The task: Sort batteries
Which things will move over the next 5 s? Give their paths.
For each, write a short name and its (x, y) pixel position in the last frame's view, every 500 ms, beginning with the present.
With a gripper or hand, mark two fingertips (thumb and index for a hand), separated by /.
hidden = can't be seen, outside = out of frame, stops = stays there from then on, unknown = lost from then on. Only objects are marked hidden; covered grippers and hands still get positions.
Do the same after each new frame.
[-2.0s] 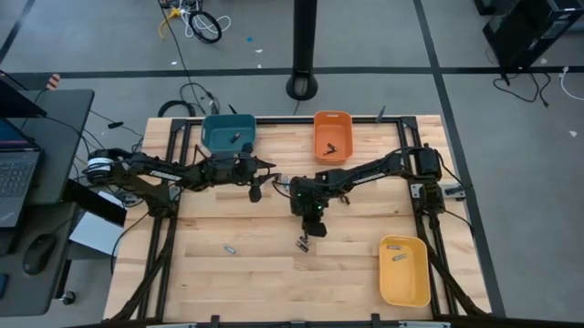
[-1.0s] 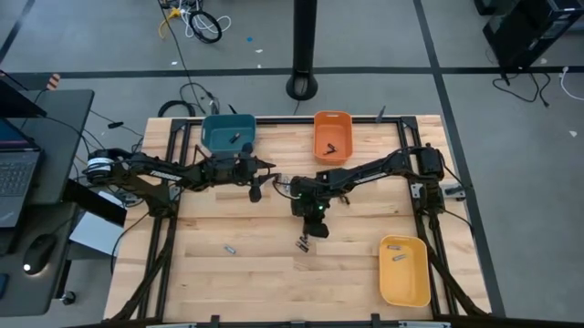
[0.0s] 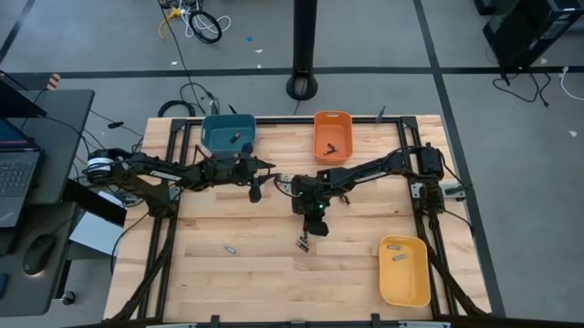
black battery: (303, 240) (305, 235) hidden hidden (298, 219) (298, 219) (298, 219) hidden hidden hidden hidden
robot's right gripper: (305, 231)/(305, 231) (304, 231)/(304, 231) (303, 222)/(303, 222) (300, 210)/(300, 208) (300, 216)/(299, 213) (303, 219)/(300, 213) (304, 218)/(301, 213) (302, 215)/(299, 210) (302, 221)/(299, 216) (302, 220)/(301, 218) (303, 213)/(302, 211)

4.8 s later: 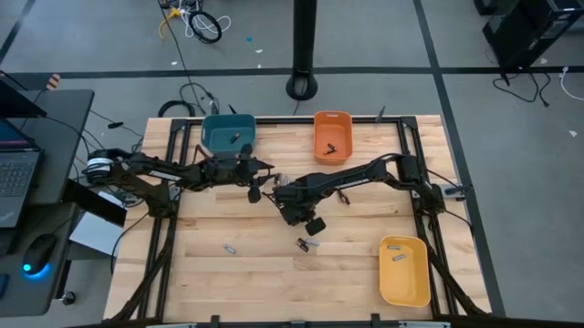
human hand: outside outside outside (370, 317)/(365, 307) (373, 306)/(366, 295) (374, 305)/(367, 292) (376, 307)/(369, 292) outside outside outside outside
robot's left gripper: (275, 167)/(276, 175) (272, 163)/(274, 171) (270, 162)/(272, 171) (271, 163)/(272, 171) (270, 165)/(272, 173) (270, 165)/(271, 173) (269, 164)/(271, 172) (262, 181)/(262, 185) (231, 216)/(231, 217) (226, 237)/(223, 243) (232, 245)/(228, 255)
robot's right gripper: (302, 217)/(301, 215) (305, 207)/(304, 205) (322, 151)/(322, 149) (328, 135)/(328, 133) (330, 138)/(330, 136) (332, 138)/(332, 134) (333, 130)/(334, 121) (333, 143)/(333, 142) (327, 179)/(327, 179) (323, 195)/(323, 194) (324, 198)/(324, 198)

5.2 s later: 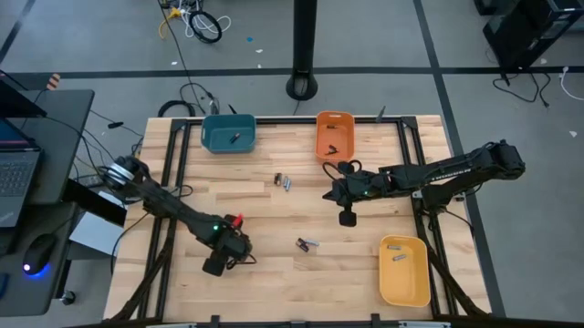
silver battery: hidden hidden hidden hidden (282, 213) (287, 198) stops
robot's left gripper: (231, 245)/(227, 255) (229, 248)/(228, 252) (230, 248)/(229, 249) (251, 230)/(251, 232) (282, 213)/(282, 214) (288, 196)/(288, 197) stops
robot's right gripper: (324, 198)/(324, 198) (324, 198)/(324, 197) (325, 198)/(325, 197) (328, 198)/(328, 198) (320, 204)/(320, 204) (297, 201)/(297, 194) (286, 203)/(287, 194) (286, 200)/(287, 191) (285, 199)/(286, 189) (285, 200)/(286, 191) (286, 198)/(286, 195)

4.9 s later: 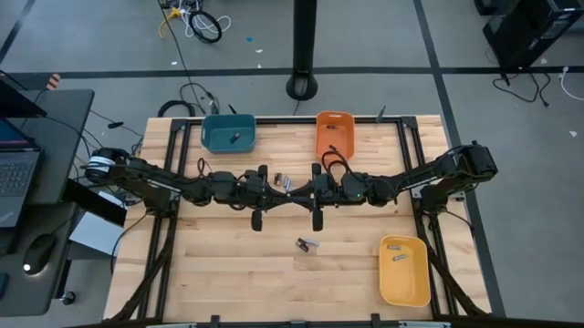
silver battery: (291, 199) (291, 199) (287, 195) hidden hidden hidden hidden hidden hidden hidden (399, 269)
robot's right gripper: (286, 198)/(286, 195) (286, 198)/(286, 195) (284, 194)/(284, 191) (293, 194)/(293, 191) (332, 220)/(332, 218) (376, 249)/(377, 246) (398, 255)/(399, 253) (400, 256)/(400, 254) (399, 256)/(399, 252) (398, 261)/(400, 254) (368, 232)/(371, 225)

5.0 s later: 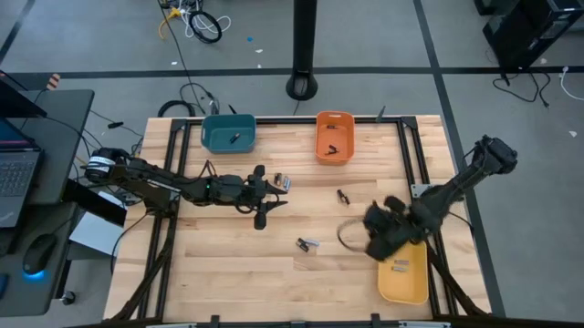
robot's left gripper: (287, 193)/(288, 202) (286, 193)/(287, 202) (286, 192)/(287, 201) (274, 183)/(275, 187) (273, 182)/(274, 183) (279, 179)/(282, 187) (286, 184)/(291, 191) stops
robot's right gripper: (368, 232)/(371, 225) (341, 187)/(346, 182) (339, 190)/(347, 183) (330, 192)/(337, 182) stops

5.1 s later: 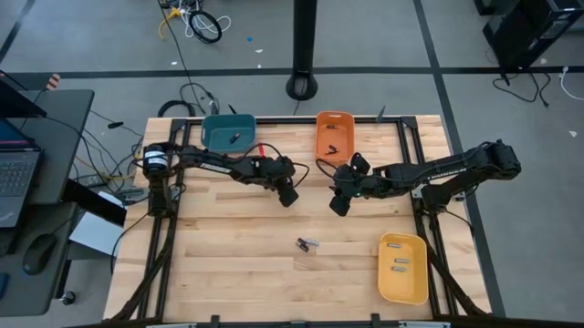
robot's left gripper: (288, 181)/(292, 188) (290, 184)/(294, 191) (285, 193)/(287, 199) (285, 193)/(286, 199) (297, 194)/(299, 202) (298, 194)/(301, 203) (296, 197)/(297, 202) (289, 206)/(289, 208) stops
robot's right gripper: (330, 188)/(334, 181) (329, 188)/(333, 181) (329, 189)/(333, 182) (329, 189)/(333, 182) (329, 190)/(333, 183) (330, 193)/(333, 186) (337, 201)/(340, 193) (347, 202)/(348, 197) (348, 202)/(349, 197) (353, 208)/(354, 203) (354, 208)/(355, 203)

